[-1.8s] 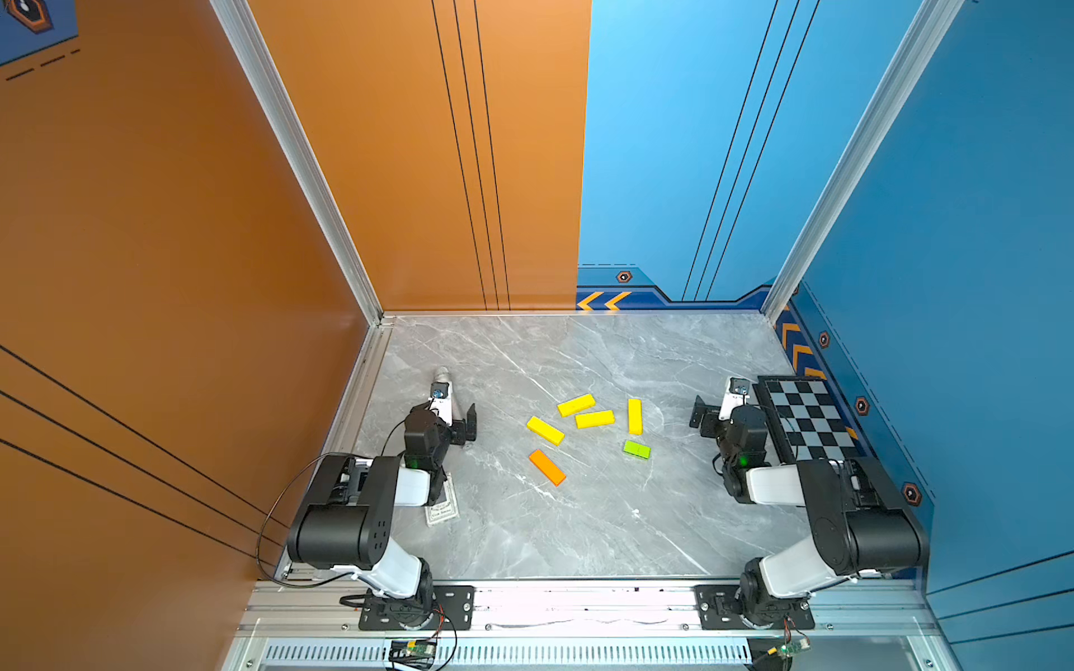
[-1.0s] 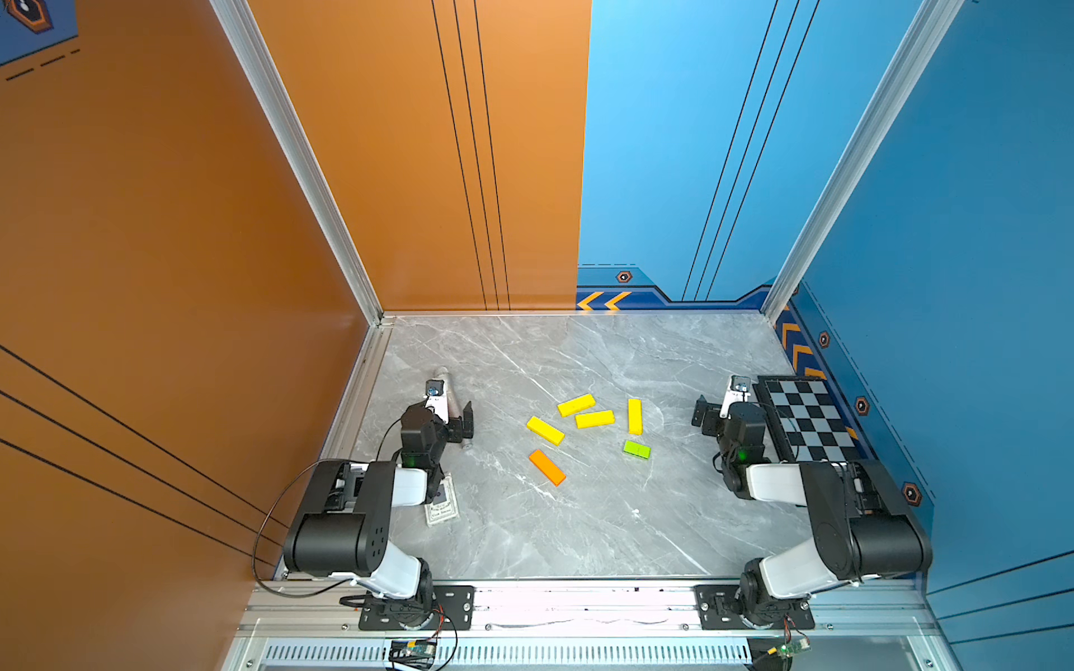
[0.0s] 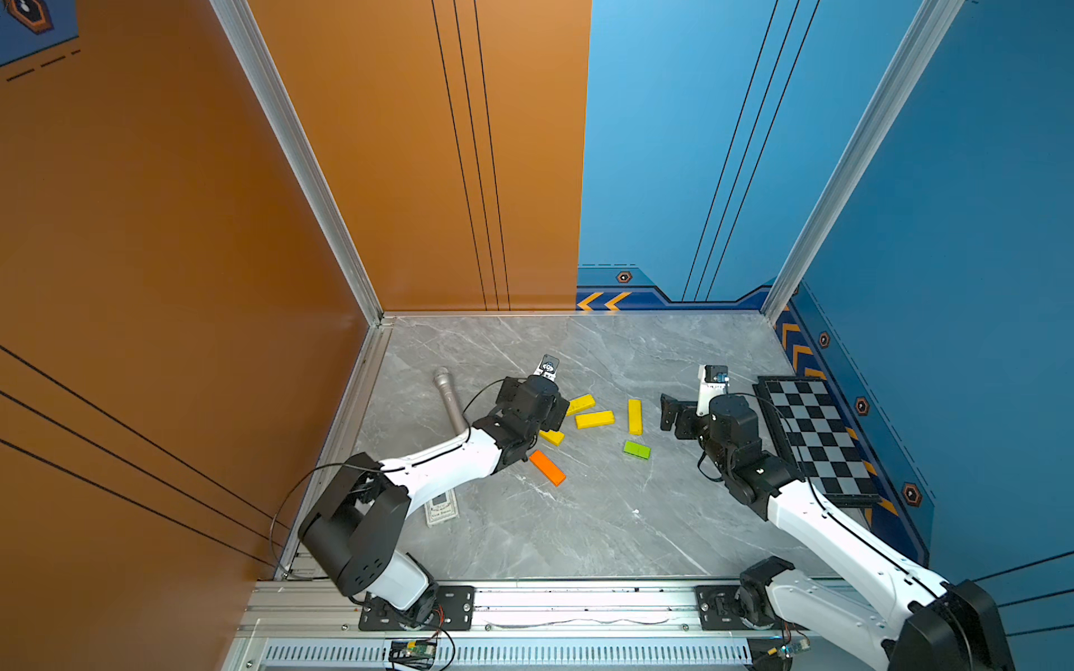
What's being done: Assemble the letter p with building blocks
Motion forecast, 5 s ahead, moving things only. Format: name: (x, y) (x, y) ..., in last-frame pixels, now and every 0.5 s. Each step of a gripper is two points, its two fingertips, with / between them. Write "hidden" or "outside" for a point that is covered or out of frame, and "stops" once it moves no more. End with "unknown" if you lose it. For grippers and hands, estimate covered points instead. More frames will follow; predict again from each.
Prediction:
robot's left gripper: (519, 381)/(558, 397) (532, 398)/(564, 405) (541, 429)/(569, 425) (539, 438)/(564, 432) (541, 424)/(558, 420) (540, 419)/(554, 421) (533, 415)/(558, 420) (522, 418)/(556, 428) (501, 428)/(540, 441) stops
robot's right gripper: (662, 397)/(705, 397) (655, 428)/(697, 425) (652, 438)/(693, 436) (651, 439)/(692, 437) (650, 442)/(691, 441) (651, 439)/(692, 440) (649, 441)/(689, 441) (605, 414)/(636, 396) (599, 401)/(615, 378) (583, 404)/(593, 381) (582, 397)/(591, 378)

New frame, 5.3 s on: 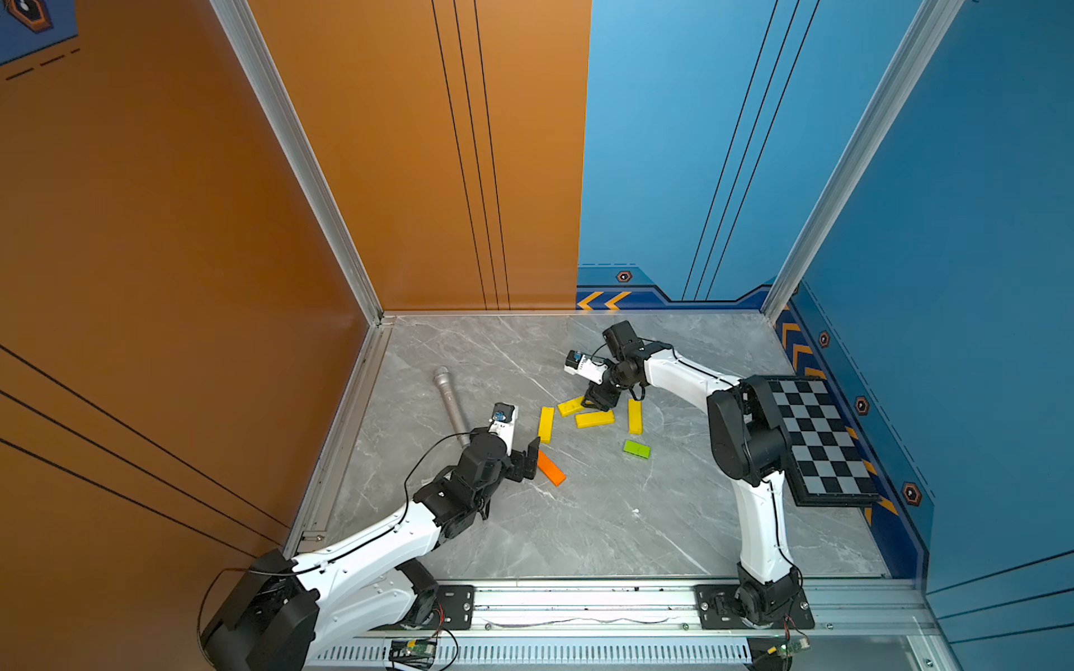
robot's right gripper: (583, 404)/(591, 385) (580, 411)/(586, 393) (580, 410)/(585, 392) (580, 414)/(583, 399) (581, 413)/(583, 402) (581, 412)/(583, 402) stops

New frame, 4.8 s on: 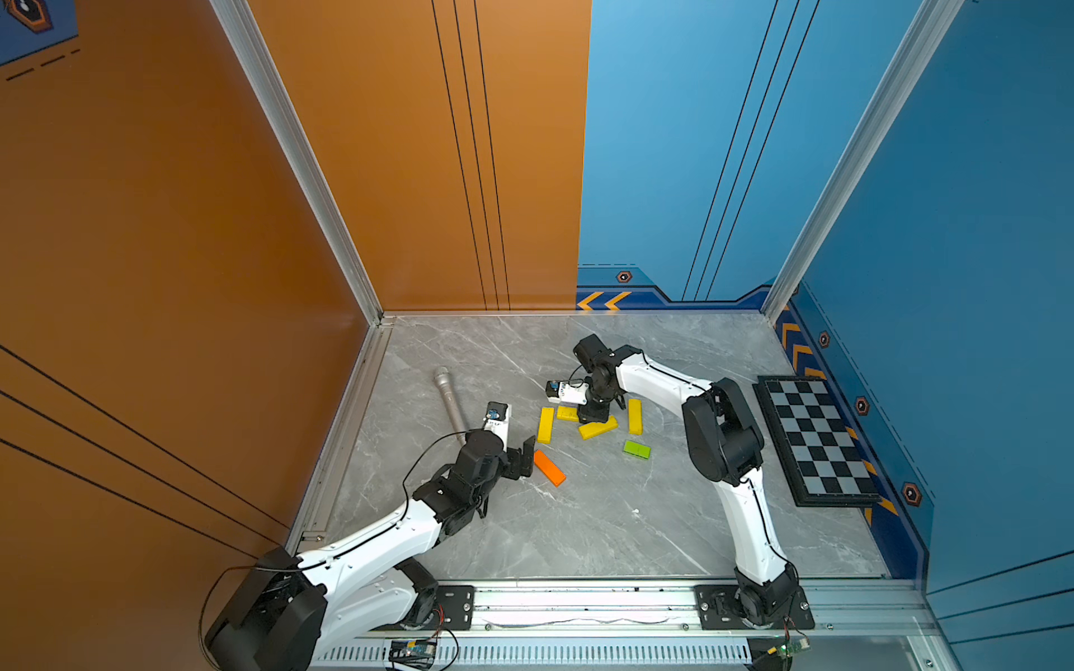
robot's left gripper: (495, 429)/(534, 438) (495, 429)/(534, 438) (495, 430)/(534, 440) (493, 426)/(532, 433) (488, 412)/(529, 417) stops
robot's right gripper: (582, 422)/(583, 411) (578, 422)/(579, 411) (575, 425)/(580, 398) (585, 422)/(597, 398) (594, 402)/(595, 402) (598, 412)/(599, 412) (591, 415)/(592, 415) (590, 414)/(591, 413) (590, 412)/(590, 412) (589, 411)/(590, 411) (590, 413)/(608, 402)

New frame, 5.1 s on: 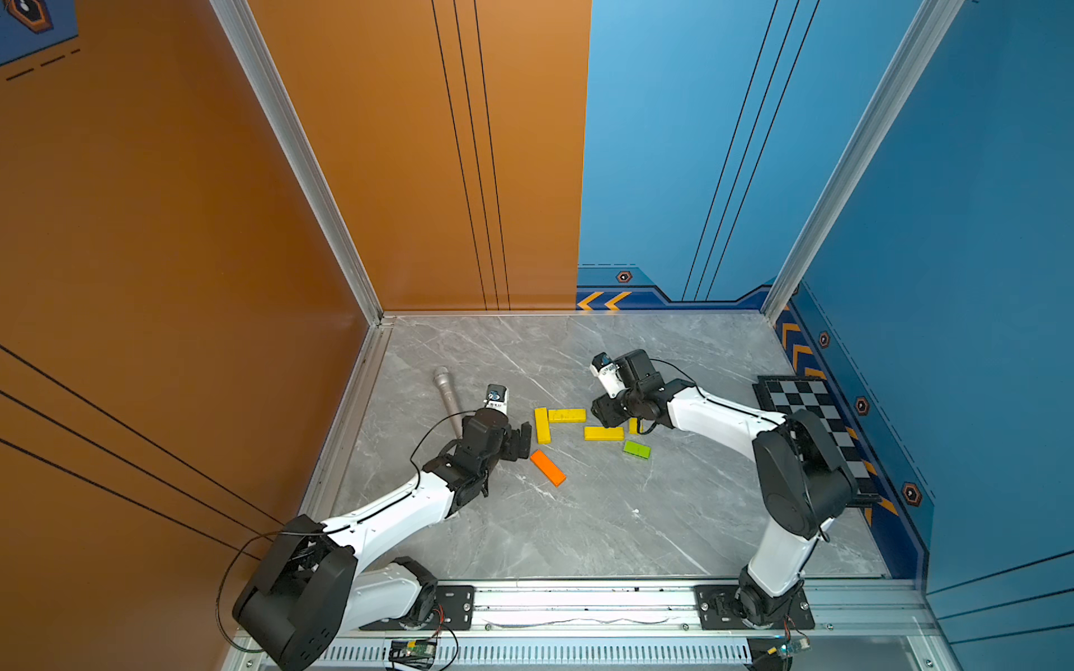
robot's left gripper: (488, 418)/(528, 425) (491, 415)/(519, 418) (516, 410)/(521, 411) (518, 408)/(528, 409) (522, 407)/(535, 410) (523, 409)/(537, 412) (506, 395)/(544, 405) (506, 398)/(546, 412) (501, 412)/(542, 429) stops
robot's right gripper: (593, 411)/(612, 400) (604, 424)/(623, 413) (599, 445)/(630, 427) (602, 447)/(634, 431) (603, 445)/(636, 429) (604, 445)/(637, 429) (604, 448)/(637, 432) (606, 451)/(636, 434) (606, 449)/(636, 432) stops

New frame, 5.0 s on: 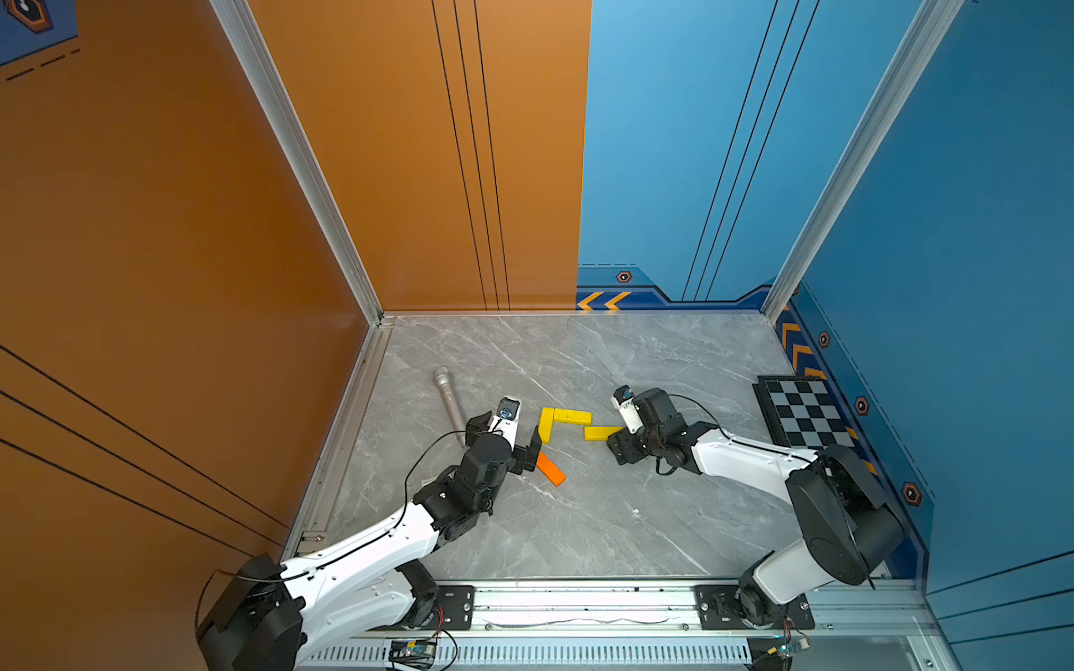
yellow block: (604, 433) (604, 433) (601, 434) (597, 436) (592, 439) (585, 445) stops
robot's left gripper: (493, 414)/(536, 428) (493, 415)/(536, 429) (494, 416)/(537, 430) (494, 416)/(537, 430) (494, 416)/(537, 430) (494, 418)/(537, 431) (499, 423)/(540, 437) (546, 432)/(550, 434) (570, 440)/(570, 440) stops
robot's right gripper: (608, 444)/(636, 429) (601, 439)/(627, 423) (598, 442)/(618, 427) (596, 444)/(613, 430) (593, 448)/(608, 436) (587, 469)/(601, 455) (595, 455)/(604, 449) (599, 443)/(600, 442) stops

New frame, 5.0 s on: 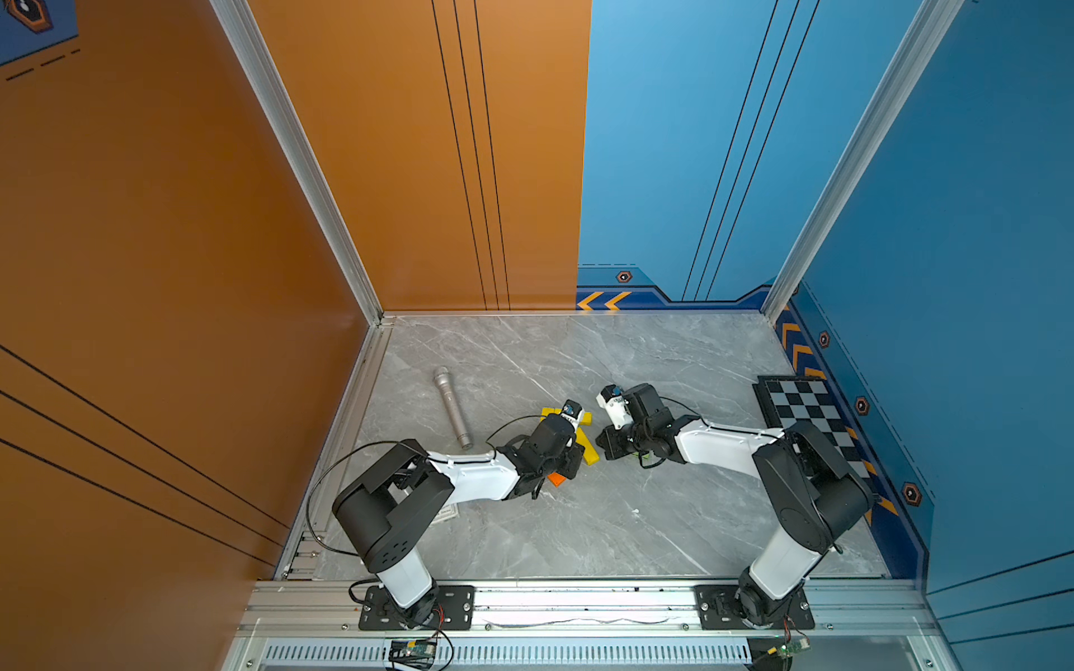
robot's left gripper: (576, 446)/(577, 446) (574, 449)/(575, 450) (570, 444)/(571, 445) (570, 443)/(570, 443) (572, 442)/(573, 442) (572, 441)/(574, 442) (565, 438)/(568, 440) (541, 426)/(560, 434) (520, 432)/(541, 441) stops
robot's right gripper: (597, 442)/(598, 441) (597, 442)/(598, 442) (595, 448)/(596, 448) (592, 452)/(593, 452) (591, 454)/(591, 453) (588, 454)/(589, 454) (590, 454)/(591, 453) (594, 464)/(603, 459) (575, 481)/(581, 477) (572, 477)/(576, 475) (575, 470)/(579, 469)

